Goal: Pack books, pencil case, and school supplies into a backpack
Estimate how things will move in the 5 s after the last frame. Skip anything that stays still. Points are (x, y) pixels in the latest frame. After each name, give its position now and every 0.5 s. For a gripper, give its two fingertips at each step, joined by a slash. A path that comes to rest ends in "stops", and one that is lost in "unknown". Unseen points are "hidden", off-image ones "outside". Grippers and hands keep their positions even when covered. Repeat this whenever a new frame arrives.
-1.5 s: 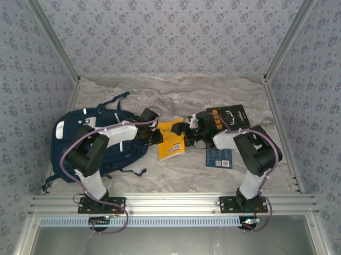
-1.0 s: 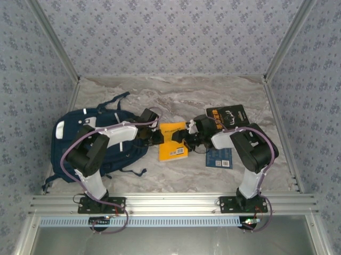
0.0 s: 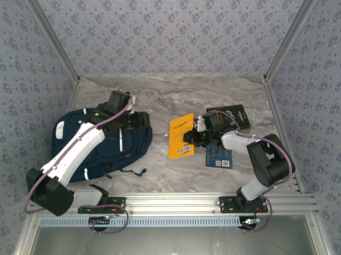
navy backpack: (99, 143) (105, 143) (110, 142) (115, 141) (135, 136) (147, 132) (149, 132) (153, 133) (154, 132) (153, 132) (143, 133)
yellow book: (181, 137) (186, 137) (190, 138) (194, 139) (204, 132) (204, 128) (187, 129) (170, 132) hidden hidden hidden
robot's left gripper: (131, 119)/(142, 121) (109, 130)/(119, 129) (119, 130)/(120, 130) (142, 121)/(142, 121) (143, 111)/(143, 111) (141, 109)/(141, 109) (146, 106)/(146, 106) (148, 105)/(148, 105) (148, 104)/(148, 104) (148, 102)/(148, 102) (142, 100)/(142, 100)
robot's right gripper: (182, 140)/(184, 140) (184, 144)/(186, 145) (184, 147)/(186, 147) (198, 143)/(200, 143) (212, 135)/(214, 136) (202, 132)/(204, 133) (187, 130)/(188, 131) (170, 136)/(171, 137) (155, 133)/(156, 134) (132, 131)/(144, 134) (150, 132)/(164, 133)

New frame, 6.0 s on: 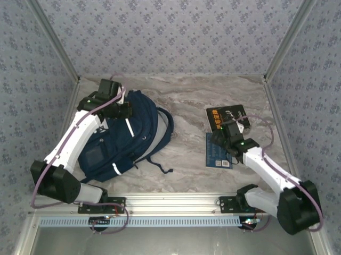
blue book: (219, 151) (219, 151) (203, 152) (196, 153) (194, 153) (191, 154) (184, 156) (187, 156) (191, 157) (195, 158) (199, 159)
robot's left gripper: (121, 112)/(122, 112) (143, 116)/(152, 120) (170, 134)/(178, 137) (174, 145)/(182, 147) (178, 146)/(182, 147) (176, 146)/(177, 146) (176, 143)/(176, 143) (183, 150)/(183, 150) (183, 150)/(183, 150) (181, 150)/(181, 150) (163, 119)/(171, 121)
robot's right gripper: (216, 137)/(232, 144) (221, 142)/(236, 150) (203, 143)/(217, 148) (197, 144)/(209, 150) (195, 143)/(206, 150) (194, 144)/(203, 151) (190, 149)/(198, 157) (186, 143)/(192, 149) (188, 148)/(195, 153) (194, 153)/(195, 154) (201, 155)/(202, 156)

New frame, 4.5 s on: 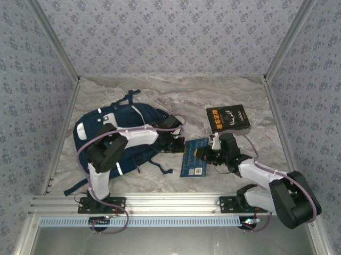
navy backpack: (120, 140) (120, 140) (121, 140) (122, 140) (130, 139) (144, 137) (154, 134) (155, 133) stops
blue book: (195, 158) (199, 159) (201, 160) (202, 160) (207, 159) (217, 153) (216, 146) (190, 146) (174, 133) hidden hidden
robot's left gripper: (180, 149)/(180, 149) (158, 117)/(167, 119) (130, 118)/(138, 116) (136, 115)/(142, 114) (144, 115)/(144, 115) (171, 119)/(171, 119) (151, 106)/(151, 106) (157, 105)/(157, 105) (157, 104)/(157, 104) (156, 102)/(156, 102) (153, 100)/(153, 100)
robot's right gripper: (195, 154)/(195, 154) (201, 156)/(203, 156) (203, 156)/(204, 157) (202, 156)/(203, 156) (204, 155)/(205, 155) (221, 149)/(223, 150) (216, 139)/(217, 140) (189, 139)/(190, 139) (170, 126)/(171, 127) (156, 121)/(156, 122) (139, 119)/(148, 125)

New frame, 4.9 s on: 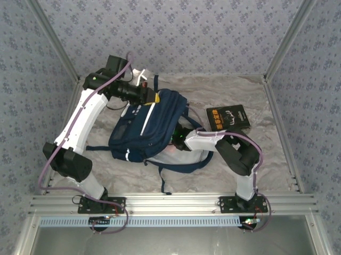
navy backpack: (157, 133) (156, 132) (151, 129) (137, 133) (128, 136) stops
black book with orange title: (228, 118) (228, 118) (228, 118) (228, 118) (228, 119) (223, 126) (207, 147) (203, 152) (201, 155) (192, 165) (191, 165)
robot's left gripper: (155, 101)/(155, 101) (150, 98)/(150, 98) (138, 98)/(138, 98) (128, 107)/(128, 107) (138, 113)/(148, 116) (143, 113)/(153, 116) (143, 113)/(153, 116) (144, 113)/(153, 116) (146, 114)/(155, 118) stops
robot's right gripper: (141, 120)/(146, 124) (148, 122)/(159, 128) (167, 123)/(177, 128) (203, 115)/(216, 121) (222, 101)/(232, 107) (223, 106)/(234, 114) (208, 131)/(219, 139) (211, 129)/(223, 136) (206, 137)/(218, 143) (194, 158)/(207, 160) (198, 159)/(208, 160)

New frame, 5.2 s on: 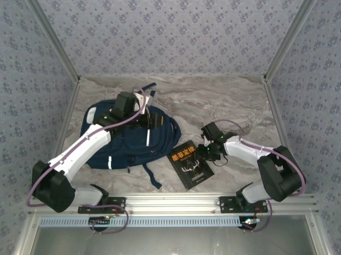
black book with orange title: (190, 165) (184, 165) (177, 162) (169, 160) (158, 164) (158, 164) (158, 164) (161, 163) (165, 162) (168, 162) (168, 162)
robot's left gripper: (148, 115)/(157, 120) (147, 115)/(157, 120) (147, 115)/(157, 120) (149, 117)/(158, 122) (149, 117)/(158, 122) (149, 134)/(158, 139) (135, 172)/(145, 176) (137, 170)/(148, 174) (149, 167)/(158, 172) stops
robot's right gripper: (198, 157)/(203, 158) (194, 155)/(196, 156) (186, 152)/(187, 152) (179, 149)/(180, 150) (169, 154)/(171, 156) (169, 155)/(172, 156) (174, 155)/(178, 156) (179, 158)/(184, 159) (177, 164)/(182, 165) stops

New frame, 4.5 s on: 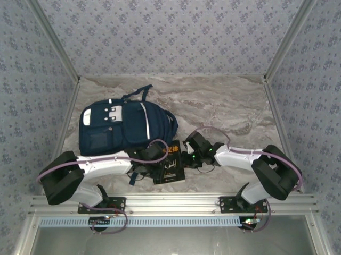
black book with orange title: (168, 162) (168, 162) (168, 161) (171, 160) (179, 157) (190, 150) (186, 144) (186, 147) (186, 144) (186, 146) (185, 149)
robot's left gripper: (149, 167)/(157, 172) (149, 168)/(156, 172) (150, 167)/(156, 172) (149, 166)/(156, 171) (143, 157)/(154, 162) (146, 153)/(159, 154) (157, 150)/(169, 148) (170, 146)/(176, 144) (170, 143)/(172, 142) stops
robot's right gripper: (177, 164)/(182, 165) (176, 163)/(182, 163) (175, 161)/(178, 162) (177, 162)/(178, 163) (188, 160)/(189, 160) (197, 149)/(197, 149) (195, 143)/(196, 144) (195, 145)/(195, 145) (195, 144)/(195, 144) (195, 147)/(197, 150) (195, 155)/(200, 159)

